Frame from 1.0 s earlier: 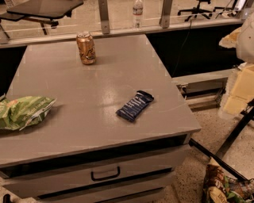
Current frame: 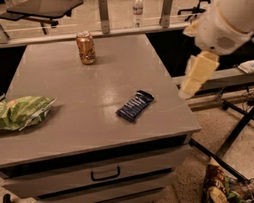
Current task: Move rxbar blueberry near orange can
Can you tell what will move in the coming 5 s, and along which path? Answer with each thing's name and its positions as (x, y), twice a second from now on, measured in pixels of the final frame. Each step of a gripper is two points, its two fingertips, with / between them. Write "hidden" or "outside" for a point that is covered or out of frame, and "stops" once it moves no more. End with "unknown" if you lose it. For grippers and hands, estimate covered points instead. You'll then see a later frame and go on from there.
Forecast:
blue RXBAR snack bar: (135, 106) (135, 106) (135, 106) (135, 106) (135, 106) (135, 106) (135, 105) (134, 105) (134, 104) (134, 98) (134, 92)
robot gripper: (184, 96)/(185, 32) (159, 93)/(159, 38) (148, 96)/(147, 49) (147, 104)/(144, 59) (146, 112)/(139, 64) (143, 119)/(135, 71) (140, 119)/(133, 79) (137, 116)/(132, 87) (134, 113)/(131, 96) (132, 105)/(131, 92) (132, 100)/(131, 86)

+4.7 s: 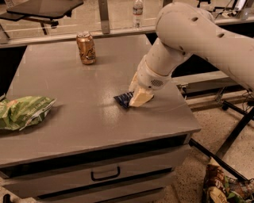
blue RXBAR snack bar: (134, 98) (133, 89) (133, 70) (133, 53) (131, 53) (119, 48) (111, 48) (108, 52) (112, 59) stops
robot gripper: (132, 105)/(131, 92) (132, 97)/(131, 84) (132, 78)/(130, 64) (131, 61)/(129, 47) (129, 60)/(128, 47) (116, 55)/(116, 43) (108, 54)/(109, 44) (104, 55)/(105, 46) (105, 56)/(105, 47) (105, 56)/(105, 46) (111, 58)/(113, 38)

